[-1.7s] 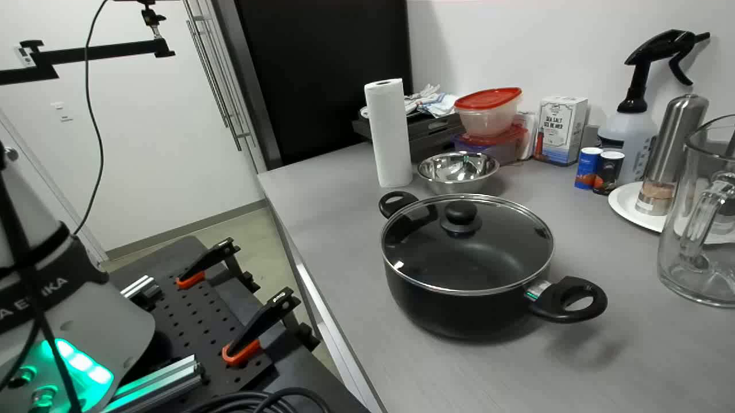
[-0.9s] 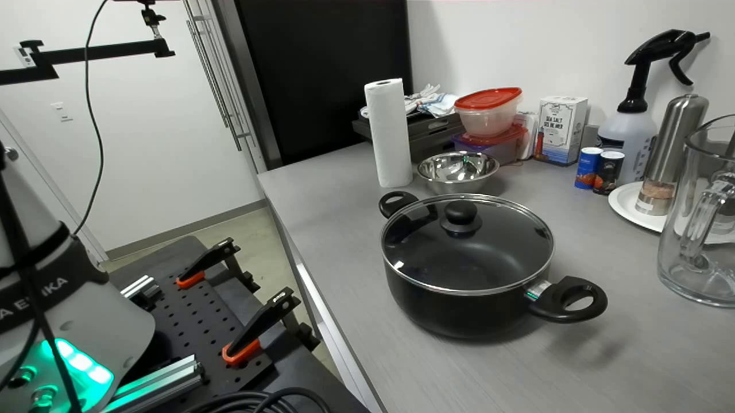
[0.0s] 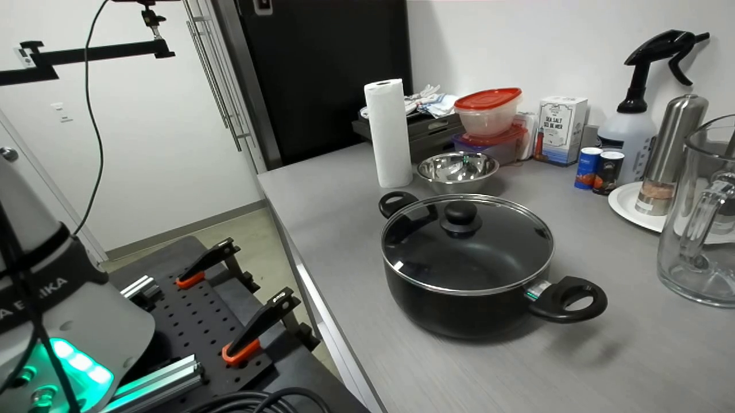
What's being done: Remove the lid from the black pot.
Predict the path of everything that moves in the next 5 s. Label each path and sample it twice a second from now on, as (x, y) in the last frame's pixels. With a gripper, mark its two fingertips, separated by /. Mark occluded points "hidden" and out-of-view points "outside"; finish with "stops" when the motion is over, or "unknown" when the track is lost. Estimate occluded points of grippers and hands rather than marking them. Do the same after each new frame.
gripper: (267, 14)/(251, 16) (320, 40)/(304, 46) (373, 68)/(349, 65) (429, 97)/(400, 85) (455, 126)/(428, 108) (460, 153)/(437, 129) (460, 180)/(442, 152) (457, 205)/(442, 174) (454, 221)/(442, 189) (462, 228)/(452, 195) (468, 233)/(458, 204)

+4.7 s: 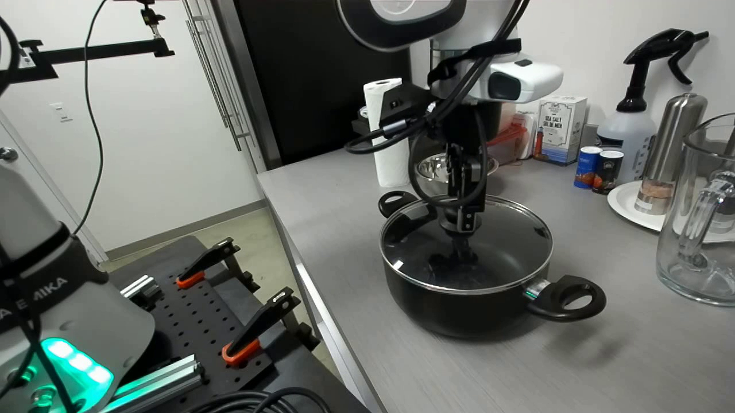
glass lid with black knob: (467, 243) (468, 239) (469, 235) (468, 229) (442, 200) (412, 175) (372, 162) (364, 162) (370, 176) (370, 192) (374, 203)
gripper: (465, 231)/(455, 199) (468, 229)/(461, 209) (467, 227)/(462, 210) (467, 209)/(460, 193) (456, 173)/(448, 162) (412, 153)/(404, 147) (372, 144)/(363, 140) (369, 145)/(360, 142) (376, 163)/(366, 160) (376, 178)/(365, 174) (380, 189)/(368, 183)

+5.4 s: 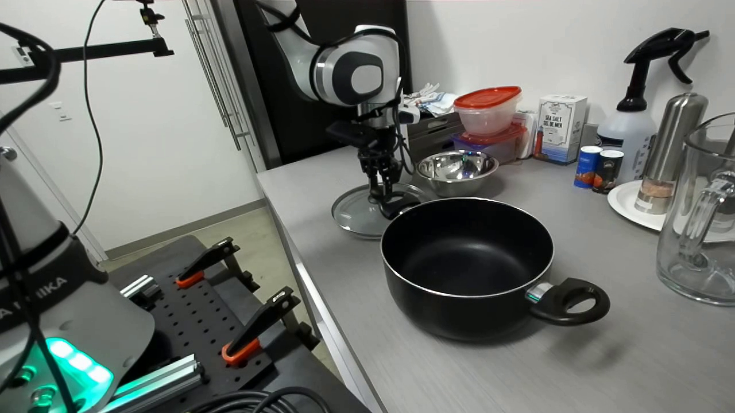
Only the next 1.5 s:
gripper: (387, 196)/(375, 190) (391, 199)/(378, 193) (394, 200)/(371, 192) (382, 184)/(356, 177)

